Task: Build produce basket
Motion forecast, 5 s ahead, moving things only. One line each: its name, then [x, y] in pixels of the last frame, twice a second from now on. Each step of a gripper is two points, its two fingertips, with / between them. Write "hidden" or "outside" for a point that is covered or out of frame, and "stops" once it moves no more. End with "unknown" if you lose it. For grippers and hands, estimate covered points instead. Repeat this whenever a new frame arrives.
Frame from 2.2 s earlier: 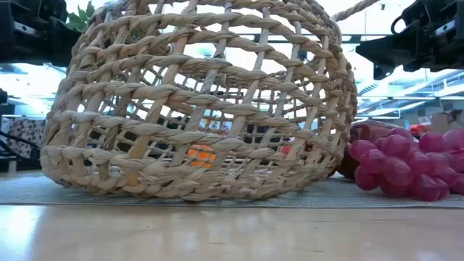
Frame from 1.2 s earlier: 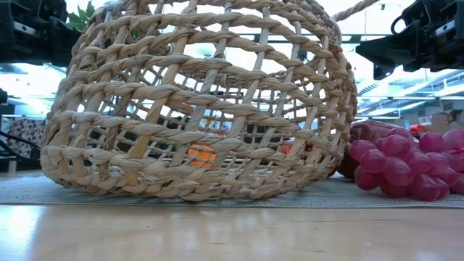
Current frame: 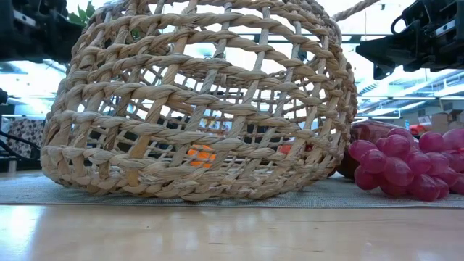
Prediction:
left gripper: [105, 45]/[109, 49] [139, 48]/[143, 52] [157, 67]/[163, 71] [167, 91]/[177, 94] [179, 110]/[198, 112] [185, 121]/[214, 121] [187, 124]/[220, 124] [190, 135]/[223, 135] [188, 150]/[221, 149] [187, 156]/[217, 155] [186, 156]/[215, 155]

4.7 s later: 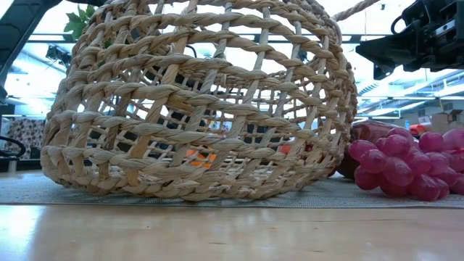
orange: [201, 155] [201, 154] [217, 85] [245, 4] hidden hidden hidden hidden hidden hidden hidden
left gripper: [186, 157]/[215, 156] [186, 156]/[215, 155] [203, 88]/[231, 86] [229, 7]/[261, 4] outside outside outside outside outside outside outside

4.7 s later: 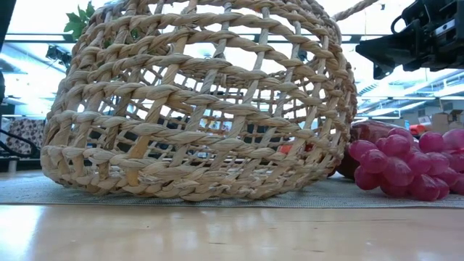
orange: hidden hidden [243, 91] [242, 122] [243, 147] [252, 149] stops
left gripper: outside outside [228, 89]/[265, 81] [215, 92]/[256, 93] [208, 90]/[251, 98] [221, 68]/[269, 74] outside outside outside outside [165, 10]/[181, 15]
right gripper: [356, 48]/[357, 51] [356, 47]/[357, 51] [355, 47]/[357, 51] [355, 47]/[357, 51] [355, 47]/[357, 51] [355, 47]/[357, 51] [355, 47]/[357, 50] [355, 46]/[357, 50] [355, 46]/[357, 49] [331, 44]/[333, 47] [328, 51]/[330, 54]

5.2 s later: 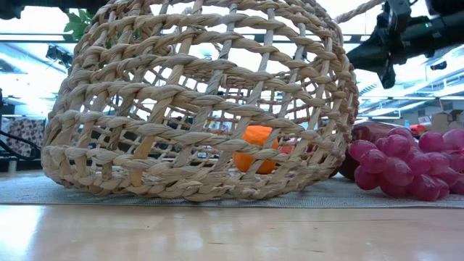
red apple: [289, 151] [289, 151] [289, 151] [289, 151] [289, 151] [289, 151] [287, 125] [283, 62] hidden hidden hidden
left gripper: [161, 23]/[175, 29] [152, 36]/[165, 43] [140, 45]/[152, 54] [122, 48]/[135, 58] [108, 49]/[123, 59] stops
right gripper: [327, 60]/[330, 64] [317, 83]/[326, 86] [302, 106]/[320, 108] [283, 126]/[311, 129] [276, 143]/[306, 145] [276, 151]/[304, 152] [274, 126]/[301, 127] [268, 63]/[297, 65] outside outside outside

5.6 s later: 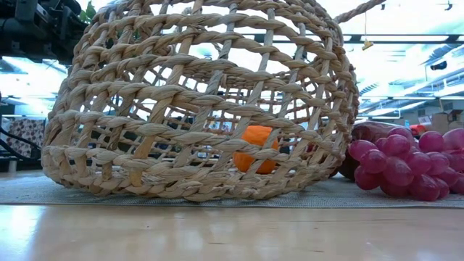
red apple: hidden hidden hidden hidden hidden [218, 28] [209, 62] [197, 107] [155, 135] [139, 140] [138, 141]
right gripper: outside outside outside outside outside [205, 26]/[225, 38] [194, 56]/[215, 69] [181, 78]/[204, 94] [196, 47]/[218, 65] [236, 35]/[252, 48] [279, 60]/[301, 69]

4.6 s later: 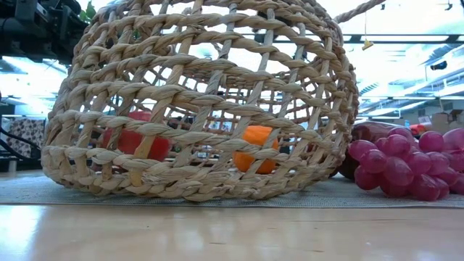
right gripper: [244, 33]/[260, 45] [288, 67]/[311, 74] [302, 96]/[330, 101] [294, 119]/[324, 124] [280, 137]/[311, 141] [277, 150]/[303, 153] [277, 136]/[297, 139] [274, 94]/[291, 97] [274, 42]/[291, 45] [274, 17]/[291, 21] [274, 16]/[291, 20]

